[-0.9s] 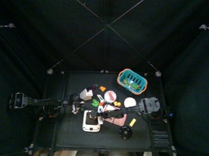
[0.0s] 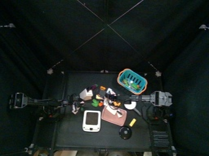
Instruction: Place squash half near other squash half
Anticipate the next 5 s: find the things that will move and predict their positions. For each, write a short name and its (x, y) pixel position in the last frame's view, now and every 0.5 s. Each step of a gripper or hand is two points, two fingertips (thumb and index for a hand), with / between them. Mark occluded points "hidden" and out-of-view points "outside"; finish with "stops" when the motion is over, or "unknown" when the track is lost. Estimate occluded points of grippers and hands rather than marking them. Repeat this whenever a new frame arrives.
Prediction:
orange squash half: (99, 97) (101, 93) (103, 88) (105, 84) hidden hidden hidden hidden hidden hidden hidden
left gripper: (83, 101)/(83, 104) (83, 101)/(83, 104) (83, 101)/(83, 104) (83, 101)/(83, 104) (83, 101)/(83, 104) (83, 101)/(83, 104) (83, 101)/(83, 104) (83, 101)/(83, 104) (83, 100)/(82, 104) (83, 98)/(83, 103) (83, 96)/(84, 102)
right gripper: (98, 99)/(98, 95) (100, 94)/(101, 91) (102, 90)/(103, 87) (105, 86)/(106, 83) (106, 87)/(108, 84) (107, 88)/(109, 85) (107, 89)/(109, 84) (105, 91)/(107, 85) (103, 91)/(105, 85) (101, 90)/(103, 84) (99, 89)/(101, 83)
human hand: outside outside outside (120, 153)/(125, 147) (120, 154)/(125, 147) (120, 154)/(125, 148) (120, 155)/(125, 148) (119, 155)/(123, 152) (117, 155)/(121, 152) (115, 155)/(119, 149) (113, 154)/(116, 149)

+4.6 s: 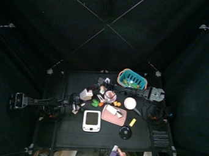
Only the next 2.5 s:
left gripper: (83, 97)/(83, 103) (83, 96)/(84, 102) (83, 94)/(85, 101) (84, 92)/(86, 100) (84, 91)/(86, 99) (83, 90)/(86, 98)
right gripper: (101, 89)/(103, 83) (98, 89)/(100, 83) (96, 89)/(98, 83) (95, 89)/(97, 83) (93, 91)/(95, 85) (93, 93)/(95, 87)
human hand: (115, 154)/(118, 149) (113, 154)/(115, 149) (110, 154)/(113, 149) (107, 155)/(110, 150) (108, 155)/(110, 152) (109, 155)/(111, 154)

